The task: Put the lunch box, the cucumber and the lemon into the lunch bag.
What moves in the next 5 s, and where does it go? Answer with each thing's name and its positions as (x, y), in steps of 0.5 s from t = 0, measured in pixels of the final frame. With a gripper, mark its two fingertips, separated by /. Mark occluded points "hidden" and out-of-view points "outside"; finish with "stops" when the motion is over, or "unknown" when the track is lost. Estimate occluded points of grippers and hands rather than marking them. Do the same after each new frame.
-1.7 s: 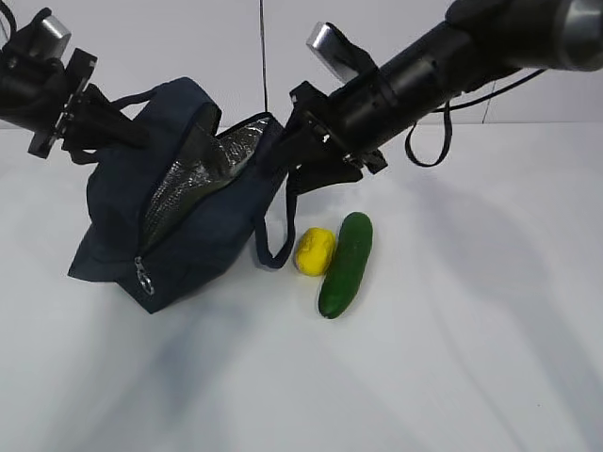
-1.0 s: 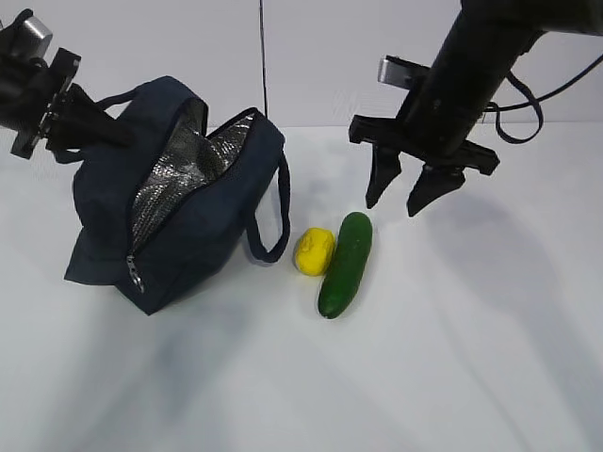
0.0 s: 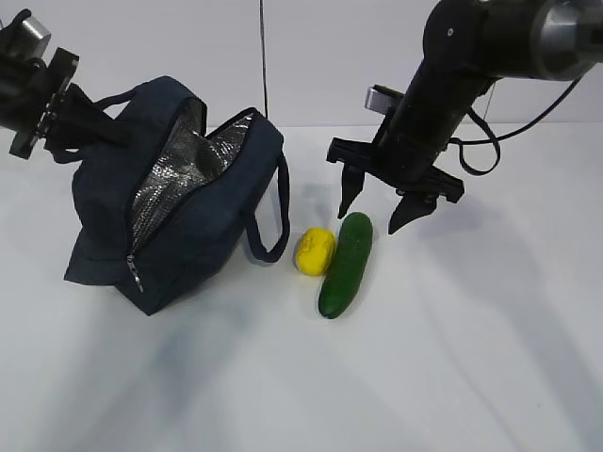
navy lunch bag: (174, 195) (174, 195) (174, 195) (174, 195) (174, 195) (174, 194) (175, 194) (181, 193) (184, 192) (185, 191) (161, 195)
green cucumber: (346, 265) (346, 265) (347, 265) (359, 273) (355, 261) (316, 204) (277, 158) (234, 145) (207, 176) hidden hidden
robot's left gripper: (127, 145)/(127, 145) (127, 146)/(127, 145) (127, 146)/(127, 146) (127, 146)/(127, 146) (127, 147)/(127, 146) (127, 147)/(127, 146) (138, 119)/(138, 119) (149, 112)/(149, 112) (161, 106)/(161, 106) (162, 104)/(162, 104) (137, 115)/(137, 115)
robot's right gripper: (343, 215)/(385, 229) (338, 236)/(379, 251) (336, 250)/(375, 264) (341, 261)/(380, 274) (349, 268)/(376, 277) (340, 229)/(368, 239) (250, 112)/(272, 135) (213, 111)/(232, 136) (213, 125)/(236, 155) (208, 117)/(235, 152) (213, 132)/(240, 165)

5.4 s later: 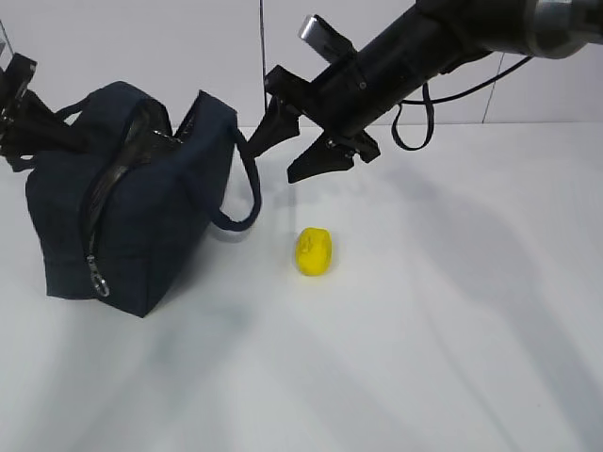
navy lunch bag: (131, 200) (117, 203) (113, 203) (113, 203) (113, 203) (113, 203) (113, 203) (113, 203) (114, 203) (118, 202) (127, 202)
yellow lemon: (313, 251) (313, 251) (313, 251) (313, 251) (313, 251) (313, 251) (313, 251) (314, 251) (316, 251) (320, 253) (314, 221)
robot's left gripper: (83, 150)/(83, 150) (73, 167)/(73, 167) (77, 161)/(77, 161) (77, 161)/(77, 161) (77, 161)/(77, 161) (77, 161)/(77, 161) (77, 161)/(77, 161) (76, 161)/(77, 161) (78, 158)/(78, 158) (82, 152)/(82, 152) (99, 152)/(99, 152)
robot's right gripper: (251, 154)/(286, 175) (284, 175)/(323, 185) (288, 199)/(328, 207) (299, 220)/(342, 227) (294, 227)/(339, 237) (292, 222)/(336, 232) (292, 240)/(335, 251) (292, 245)/(334, 255) (301, 248)/(332, 255) (304, 252)/(333, 258) (297, 216)/(326, 222)

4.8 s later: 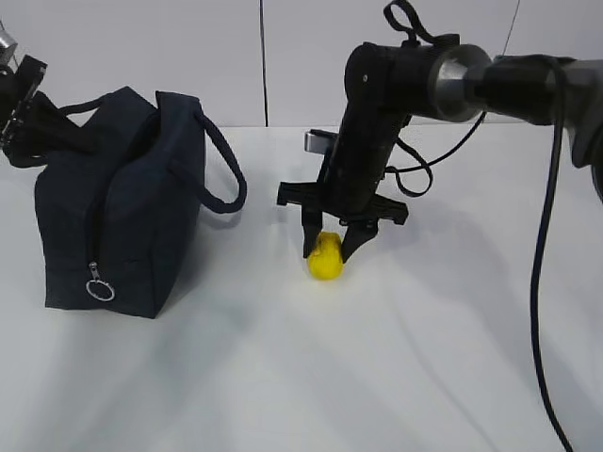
navy lunch bag: (123, 202) (135, 198) (145, 193) (147, 193) (146, 193) (138, 196) (135, 197) (135, 198) (135, 198) (135, 198) (177, 188)
yellow lemon: (325, 255) (261, 166) (190, 108) (171, 159) (137, 196) hidden hidden (122, 196) (122, 196) (122, 196) (165, 193)
robot's left gripper: (95, 152)/(95, 152) (100, 150)/(100, 150) (112, 121)/(112, 121) (112, 121)/(112, 121) (112, 123)/(112, 122) (106, 139)/(106, 139) (105, 141)/(105, 141) (105, 141)/(105, 141) (105, 141)/(105, 141) (104, 141)/(104, 141) (141, 133)/(141, 133)
robot's right gripper: (307, 251)/(337, 256) (257, 128)/(285, 139) (172, 87)/(200, 110) (158, 133)/(194, 157) (149, 103)/(192, 130) (198, 96)/(243, 114) (191, 123)/(237, 137) (188, 153)/(232, 167) (187, 154)/(223, 165) (201, 159)/(206, 160) (232, 127)/(233, 127)

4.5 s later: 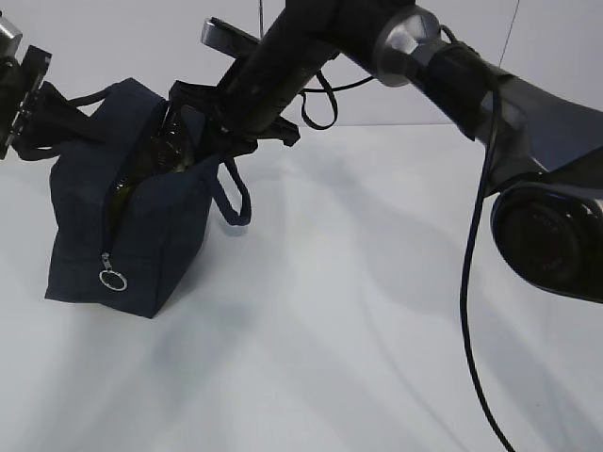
navy lunch bag: (135, 198) (179, 187) (222, 177) (263, 175) (291, 186) (304, 198) (315, 202) (322, 202) stops
yellow lemon: (122, 196) (166, 193) (210, 190) (235, 188) hidden (280, 204) hidden hidden hidden hidden hidden
pale green lunch box: hidden hidden hidden (267, 193) (293, 201) (301, 207) hidden hidden hidden hidden hidden
robot's left gripper: (104, 141)/(104, 141) (143, 131)/(143, 131) (200, 119)/(200, 119) (229, 116)/(229, 116) (250, 130)/(250, 130) (255, 146)/(256, 144) (252, 148)/(265, 117) (250, 127)/(258, 91) (211, 93)/(224, 72) (101, 82)/(126, 79) (42, 122)/(70, 125)
robot's right gripper: (200, 159)/(205, 160) (233, 124)/(234, 124) (262, 133)/(264, 133) (308, 120)/(309, 119) (338, 132)/(339, 132) (333, 131)/(355, 123) (328, 113)/(369, 98) (341, 51)/(388, 37) outside (400, 52)/(454, 37) (410, 62)/(465, 48)

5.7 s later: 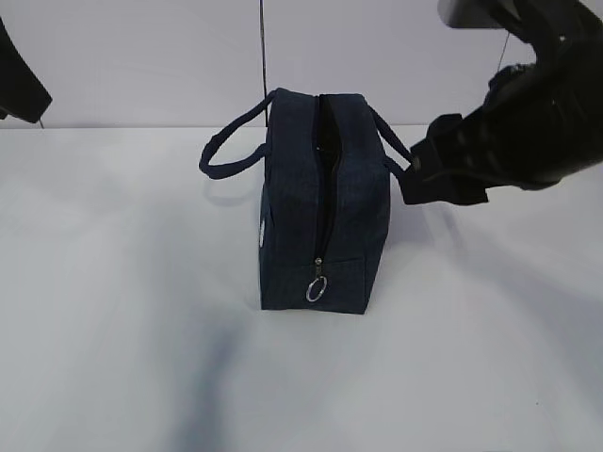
robot's right gripper: (404, 189)/(447, 180) (340, 285)/(378, 264) (320, 323)/(354, 299) (309, 304)/(344, 286) (301, 306)/(334, 289) (294, 302)/(327, 287) (294, 313)/(326, 297) (290, 301)/(323, 287) (293, 302)/(325, 289) (295, 296)/(322, 284) (305, 288)/(323, 281)

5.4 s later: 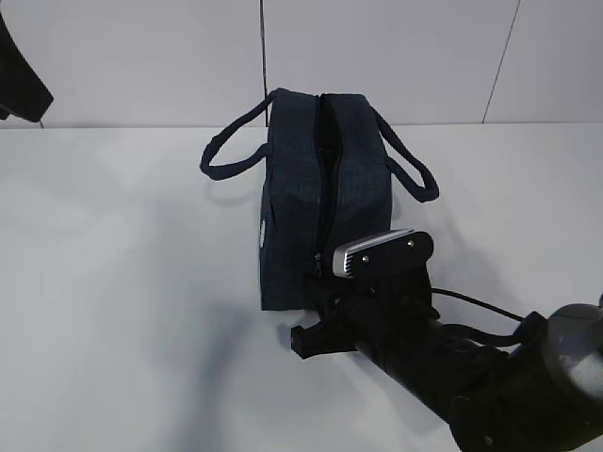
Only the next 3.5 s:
robot's right gripper: (310, 285)/(323, 281) (317, 282)/(317, 282) (316, 274)/(316, 274) (318, 290)/(318, 290) (315, 304)/(324, 300) (307, 303)/(320, 298) stops

